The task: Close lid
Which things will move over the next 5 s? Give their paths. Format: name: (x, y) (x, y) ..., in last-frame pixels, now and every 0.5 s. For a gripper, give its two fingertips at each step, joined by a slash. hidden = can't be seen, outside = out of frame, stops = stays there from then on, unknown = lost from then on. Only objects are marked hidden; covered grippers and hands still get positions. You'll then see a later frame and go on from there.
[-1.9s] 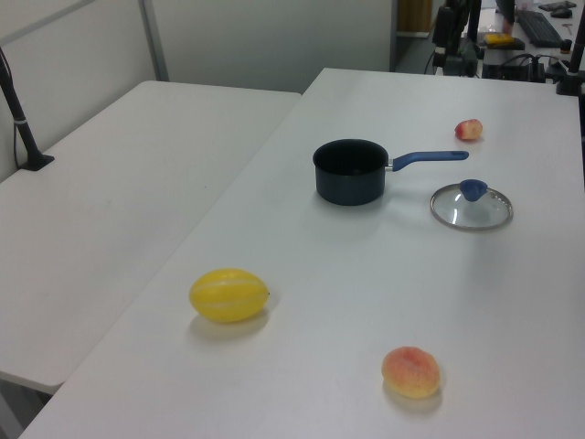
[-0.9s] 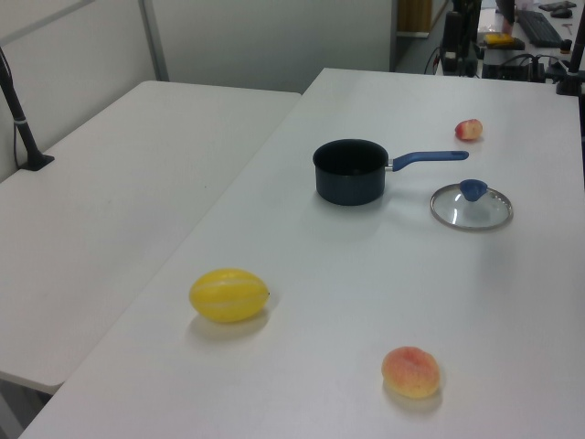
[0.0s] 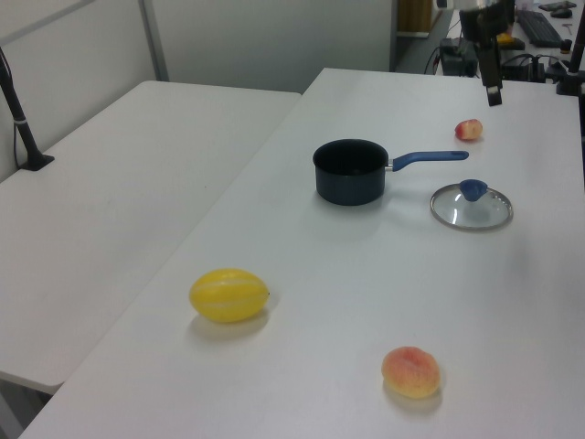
gripper: (498, 91)/(496, 106) (501, 117)/(502, 134) (490, 138)/(489, 158) (480, 154)/(476, 176) (480, 164)/(476, 189) (482, 169)/(479, 195) (478, 177)/(475, 200) (477, 182)/(475, 200) (479, 185)/(477, 203) (480, 186)/(479, 205) (471, 174)/(470, 193)

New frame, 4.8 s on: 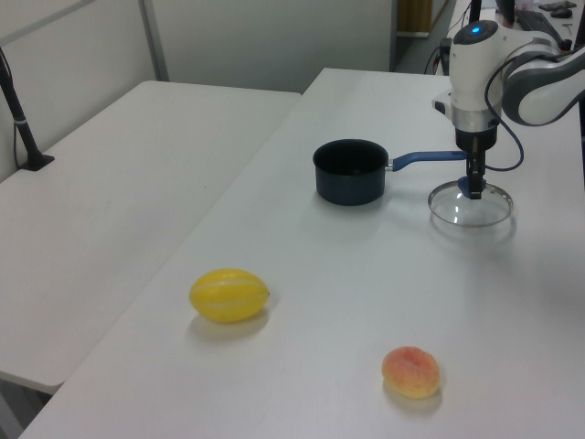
glass lid with blue knob: (471, 202) (461, 195) (440, 172) (411, 151) (384, 136) (374, 131) (363, 138) (357, 143) (354, 147) stops
gripper: (476, 179)/(475, 198) (465, 170)/(465, 190) (448, 147)/(446, 166) (419, 125)/(415, 142) (394, 113)/(387, 128) (385, 110)/(378, 124) (374, 119)/(366, 133) (367, 123)/(360, 137) (366, 128)/(358, 142) stops

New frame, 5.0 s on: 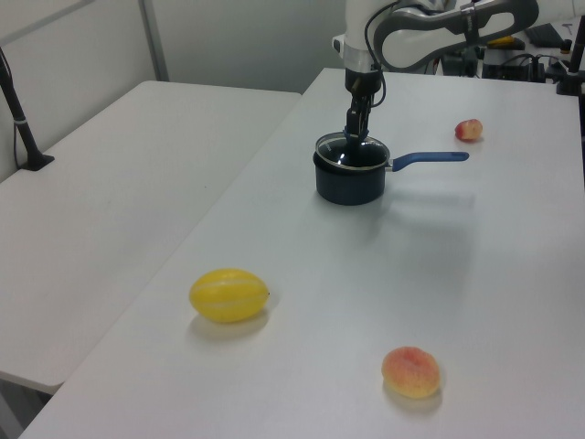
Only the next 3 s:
gripper: (363, 129)/(356, 144) (365, 125)/(355, 145) (365, 109)/(352, 131) (419, 61)/(396, 79) (457, 49)/(433, 63) (440, 56)/(423, 69) unknown

